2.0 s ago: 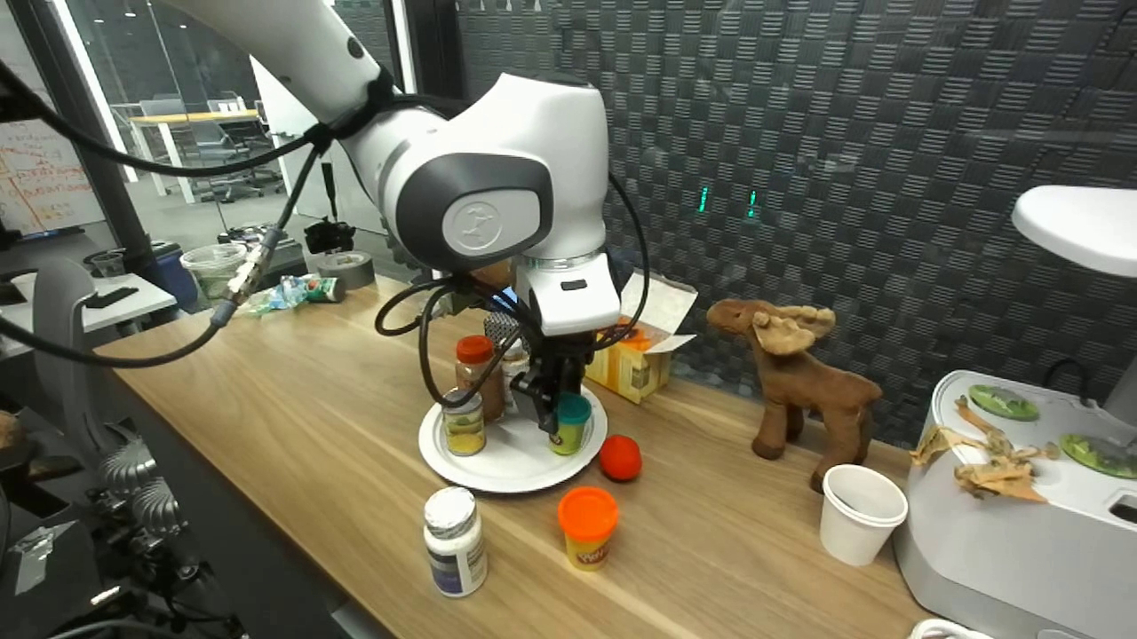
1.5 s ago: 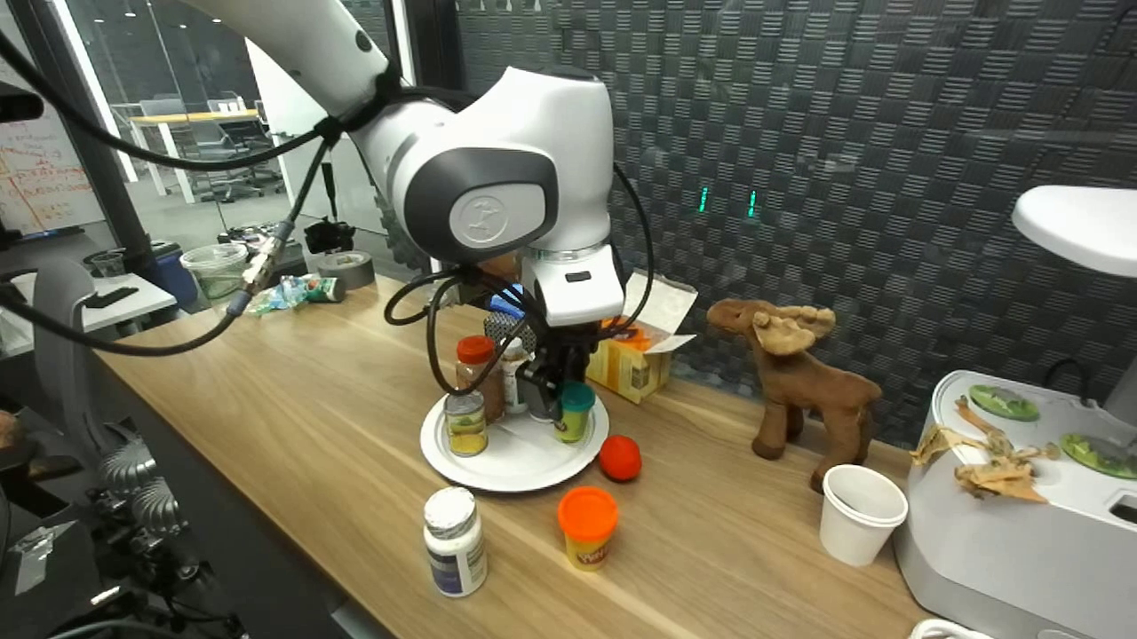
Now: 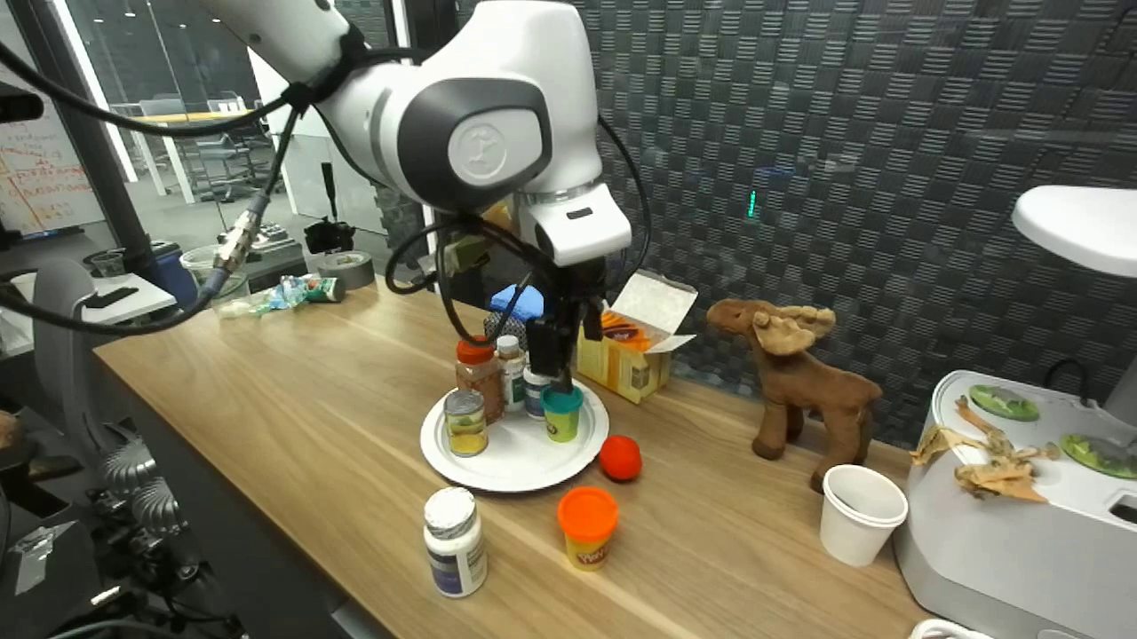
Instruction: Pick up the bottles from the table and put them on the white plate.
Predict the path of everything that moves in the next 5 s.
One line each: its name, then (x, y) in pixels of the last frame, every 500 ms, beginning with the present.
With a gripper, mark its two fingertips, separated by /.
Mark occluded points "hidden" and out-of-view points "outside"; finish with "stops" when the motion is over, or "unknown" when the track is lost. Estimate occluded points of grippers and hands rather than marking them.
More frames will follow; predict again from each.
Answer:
white pill bottle with purple label: (455, 541) (455, 541) (455, 541) (455, 541) (455, 541) (455, 541) (455, 541) (466, 536) (496, 449) (514, 401) (524, 400)
gripper: (564, 392)/(592, 343) (550, 305)/(570, 252) (452, 356)/(468, 296) (422, 454)/(443, 379) (410, 491)/(421, 413) (409, 553)/(416, 469) (423, 569)/(429, 493) (452, 542)/(452, 502) (486, 450)/(478, 420) (512, 388)/(499, 367) (523, 398)/(509, 377)

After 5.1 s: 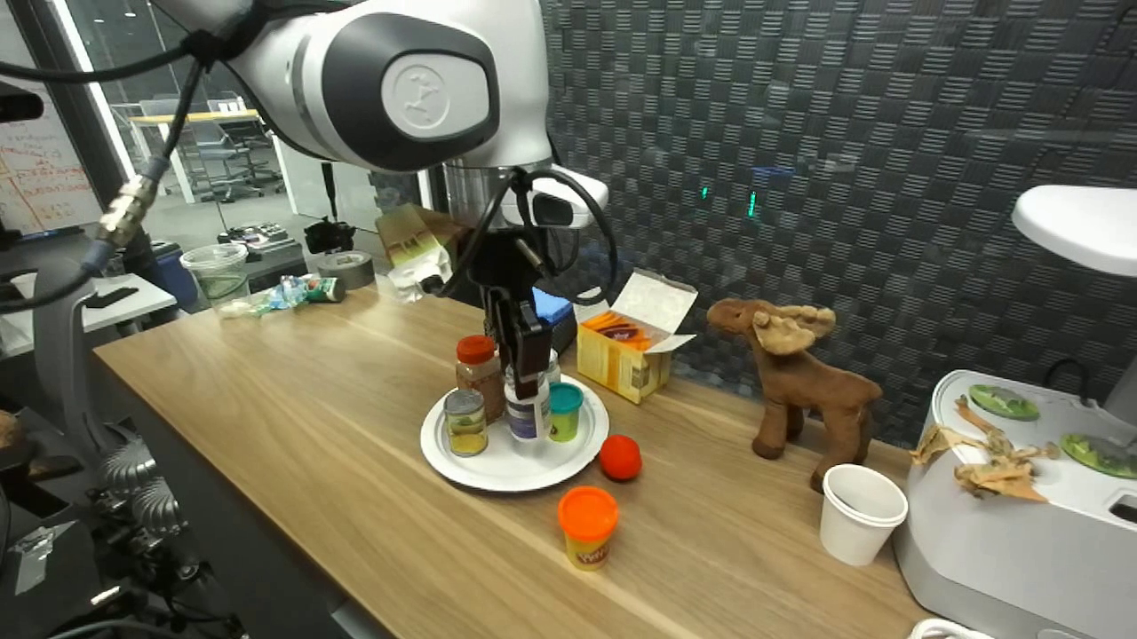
gripper: (526, 396)/(512, 376) (519, 387)/(506, 367) (509, 395)/(496, 375) (518, 394)/(494, 360) (544, 369)/(513, 329) (580, 410)/(550, 361) (600, 488)/(572, 424) (587, 534)/(565, 460) (596, 547)/(574, 470) (591, 558)/(578, 494) (594, 541)/(584, 495)

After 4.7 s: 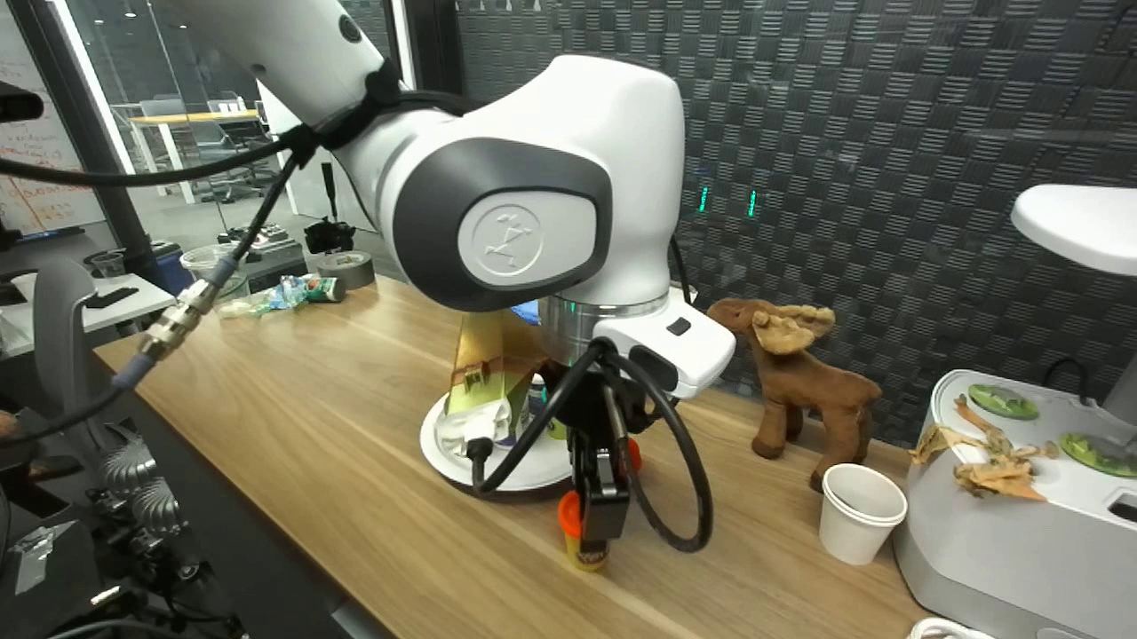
yellow Play-Doh tub with orange lid: (588, 529) (582, 492) (542, 423) (503, 419) (490, 427) (497, 435) (506, 438) (497, 441) stops
gripper: (591, 550)/(582, 503) (590, 512)/(579, 469) (548, 432)/(536, 400) (507, 429)/(497, 399) (485, 439)/(478, 406) (501, 447)/(493, 413) (510, 446)/(502, 412) (501, 452)/(492, 418) (490, 460)/(481, 425) (504, 469)/(487, 409) (536, 451)/(517, 389)

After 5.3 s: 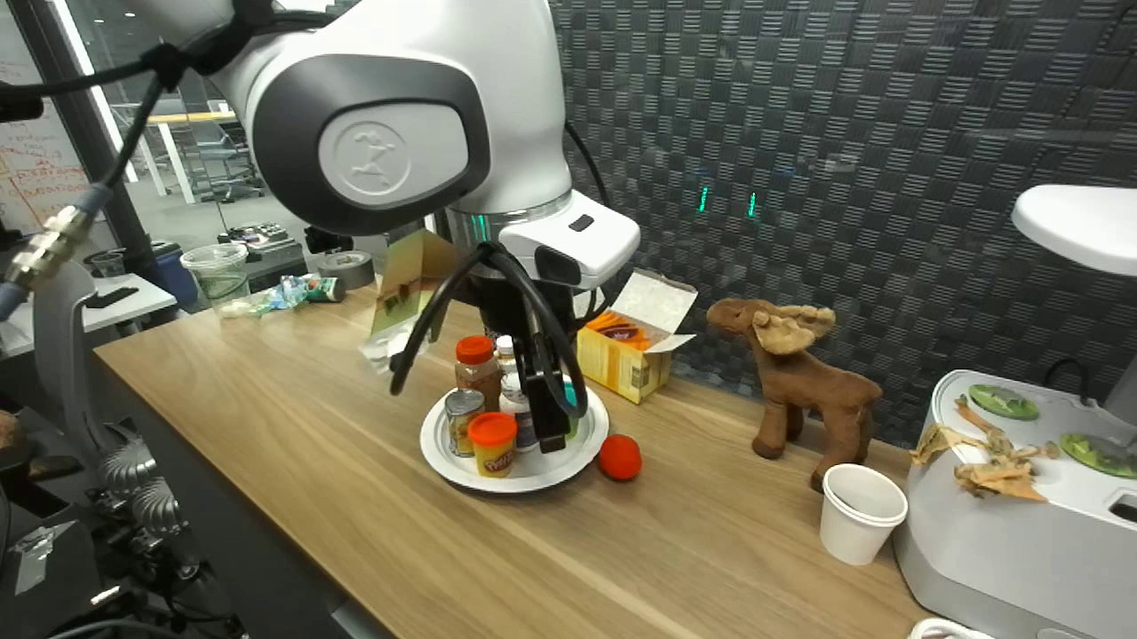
red toy tomato: (620, 458) (620, 458) (620, 458) (620, 458) (621, 454) (621, 450) (618, 437) (586, 406) (538, 400) (530, 411) (537, 429)
gripper: (552, 448)/(535, 384) (580, 485)/(571, 417) (629, 500)/(617, 434) (620, 500)/(613, 435) (627, 497)/(619, 434) (628, 491)/(623, 451) (631, 470)/(627, 437) (598, 435)/(597, 402) (536, 435)/(536, 403) (540, 436)/(540, 403) (546, 433)/(547, 397)

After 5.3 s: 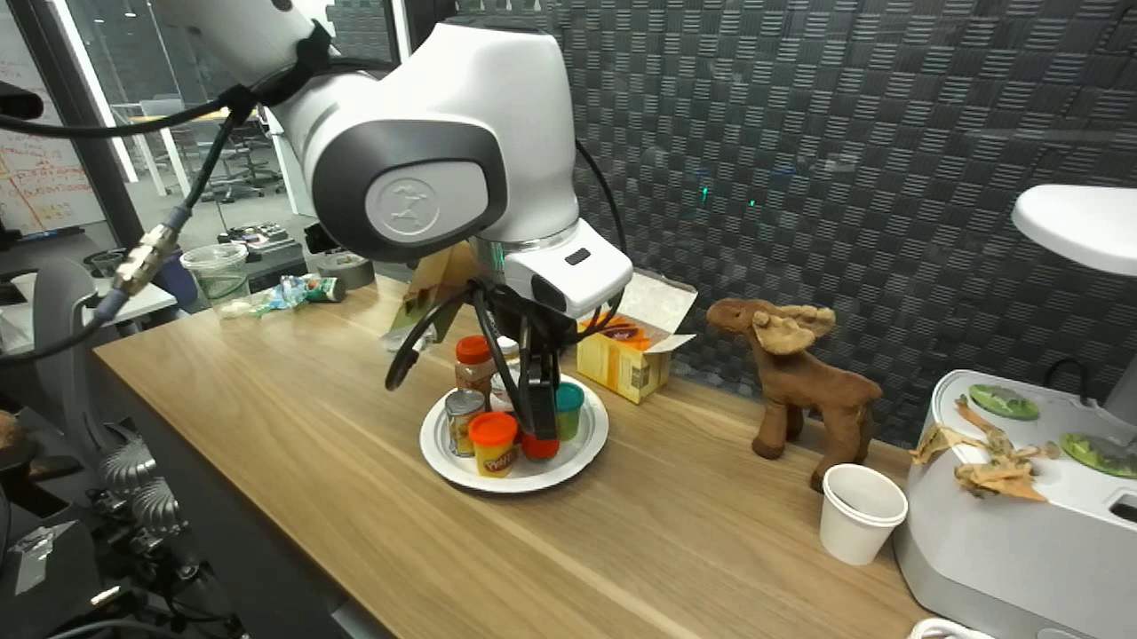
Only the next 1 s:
gripper: (546, 437)/(547, 383) (551, 415)/(546, 355) (481, 274)/(455, 240)

